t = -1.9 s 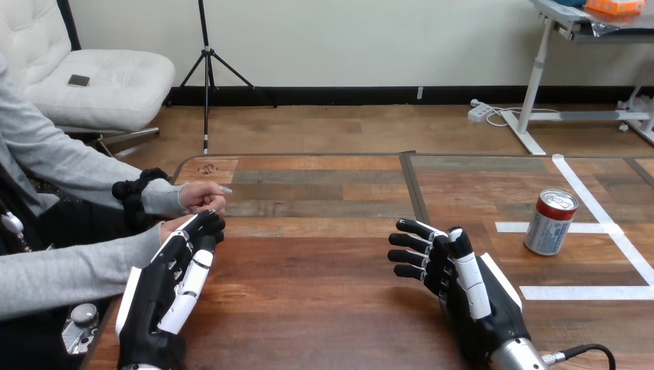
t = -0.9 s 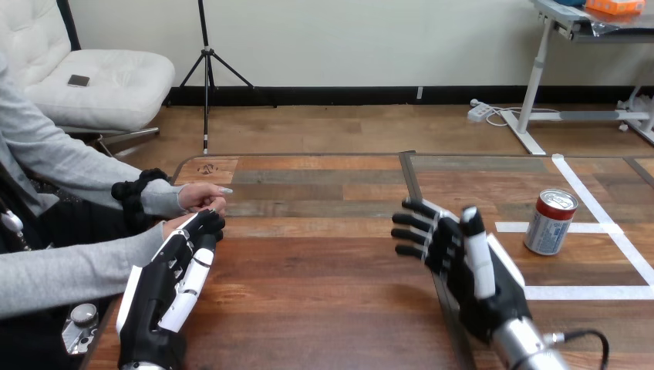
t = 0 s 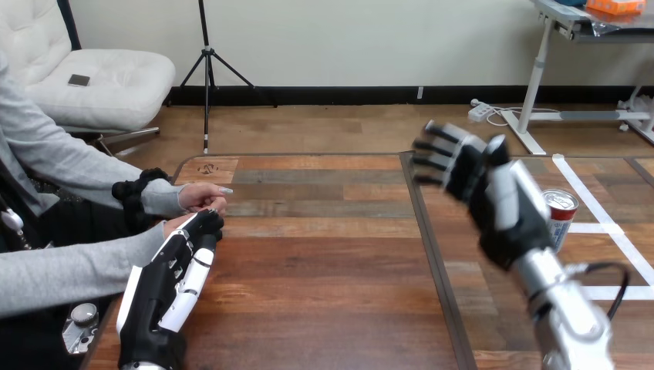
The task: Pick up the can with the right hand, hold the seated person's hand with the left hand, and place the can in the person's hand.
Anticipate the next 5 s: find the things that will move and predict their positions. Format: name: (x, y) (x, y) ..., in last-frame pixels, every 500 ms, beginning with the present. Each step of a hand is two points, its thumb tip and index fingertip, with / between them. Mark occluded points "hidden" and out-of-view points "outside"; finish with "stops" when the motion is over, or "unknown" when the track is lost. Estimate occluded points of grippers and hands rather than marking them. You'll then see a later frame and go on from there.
right robot hand: (499, 138)/(426, 127) (532, 100)/(459, 88) (551, 81)/(484, 71) (582, 70)/(519, 66) (616, 61)/(558, 63) (629, 75)/(579, 80) (615, 96)/(605, 96) (596, 117)/(621, 115) (573, 143)/(617, 129) (550, 165)/(608, 142) (534, 178)/(599, 153)

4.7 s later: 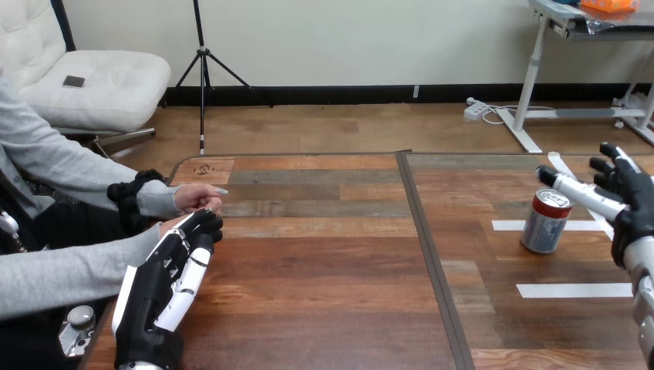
silver and red can: (547, 221) (547, 221) (547, 221) (547, 221) (546, 221) (539, 224) (534, 228) (531, 233) stops
right robot hand: (541, 173)/(603, 148) (529, 181)/(596, 156) (520, 190)/(587, 164) (512, 206)/(577, 177) (505, 226)/(561, 187) (507, 225)/(555, 190) (511, 225)/(550, 193) (516, 224)/(549, 198) (518, 225)/(549, 201) (518, 225)/(548, 204) (516, 225)/(547, 206)

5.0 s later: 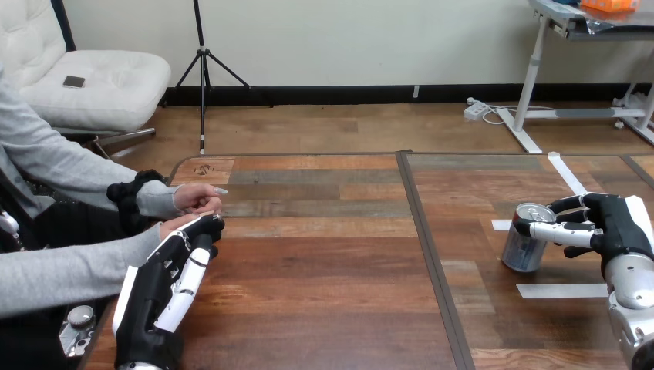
silver and red can: (528, 237) (526, 239) (525, 239) (524, 239) (523, 239) (522, 239) (520, 233) (518, 226) (513, 218) (509, 210) (507, 207)
left robot hand: (214, 245)/(220, 220) (214, 245)/(220, 220) (216, 244)/(222, 221) (216, 244)/(223, 222) (216, 243)/(224, 223) (217, 242)/(226, 225) (217, 242)/(227, 226) (217, 242)/(227, 227) (217, 242)/(227, 227) (215, 240)/(222, 217) (223, 240)/(210, 198)
right robot hand: (516, 225)/(547, 206) (513, 226)/(545, 208) (512, 226)/(544, 208) (511, 227)/(543, 208) (511, 229)/(543, 208) (510, 230)/(543, 207) (506, 220)/(541, 199) (505, 216)/(538, 193) (501, 208)/(533, 184) (496, 203)/(528, 177) (493, 201)/(523, 175)

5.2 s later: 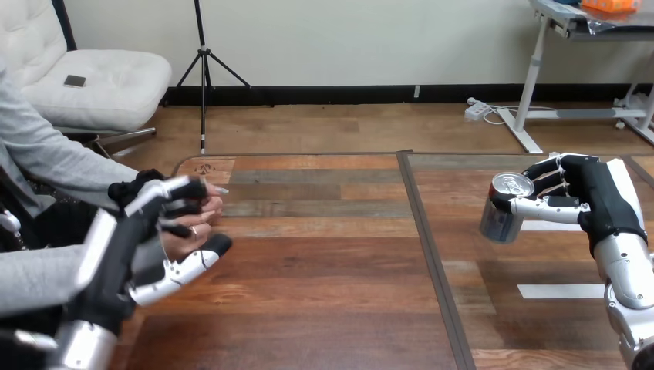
left robot hand: (228, 241)/(203, 187) (228, 233)/(193, 148) (215, 203)/(185, 115) (211, 219)/(192, 132) (209, 245)/(201, 163) (200, 277)/(200, 196) (188, 294)/(192, 214) (173, 301)/(178, 220) (162, 307)/(167, 225) (151, 312)/(155, 229) (143, 312)/(153, 230)
human hand (with ring) on the left: (215, 214)/(211, 228) (218, 216)/(214, 230) (225, 226)/(220, 238) (227, 230)/(222, 242) (227, 232)/(222, 244) (229, 235)/(224, 246) (234, 238)/(226, 249) (241, 242)/(231, 253) (247, 243)/(235, 253) (253, 245)/(239, 254) (257, 245)/(243, 254)

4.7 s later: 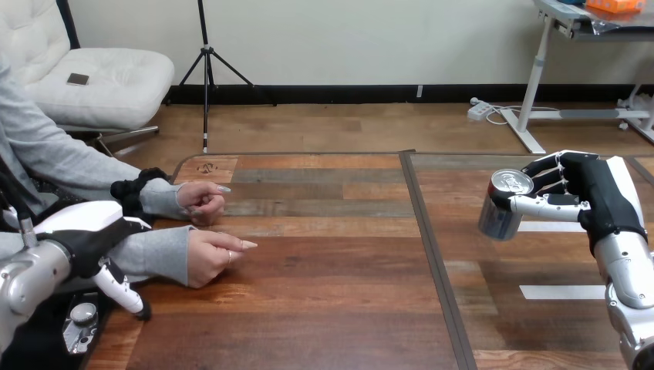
left robot hand: (146, 315)/(150, 231) (141, 310)/(154, 229) (155, 296)/(168, 224) (161, 286)/(176, 218) (161, 286)/(176, 218) (157, 293)/(171, 222) (152, 302)/(165, 226) (146, 309)/(162, 227) (147, 310)/(164, 227) (147, 306)/(166, 226) (159, 295)/(169, 225)

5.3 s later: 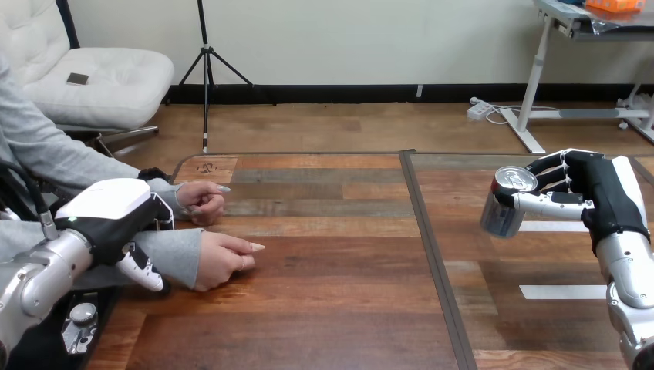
silver and red can: (508, 202) (508, 202) (508, 202) (508, 202) (508, 202) (507, 203) (503, 204) (488, 205) (472, 199) (461, 194) (453, 190)
left robot hand: (166, 289)/(172, 224) (171, 286)/(175, 222) (173, 283)/(176, 220) (175, 283)/(176, 219) (178, 278)/(176, 213) (182, 266)/(176, 201) (188, 252)/(180, 187) (196, 238)/(188, 173) (206, 234)/(196, 168) (212, 241)/(203, 176) (217, 249)/(209, 184)
right robot hand: (496, 197)/(526, 169) (496, 197)/(526, 169) (496, 197)/(526, 169) (496, 197)/(526, 169) (496, 197)/(526, 169) (494, 198)/(525, 169) (490, 198)/(521, 171) (476, 199)/(508, 172) (461, 194)/(492, 165) (450, 190)/(480, 160) (442, 186)/(471, 156)
human hand (with ring) on the left: (264, 247)/(253, 263) (267, 245)/(257, 264) (269, 237)/(264, 258) (272, 226)/(287, 256) (273, 217)/(294, 248) (276, 206)/(296, 231) (280, 192)/(302, 217) (288, 177)/(313, 206) (296, 174)/(323, 209) (302, 184)/(329, 221) (307, 194)/(333, 232)

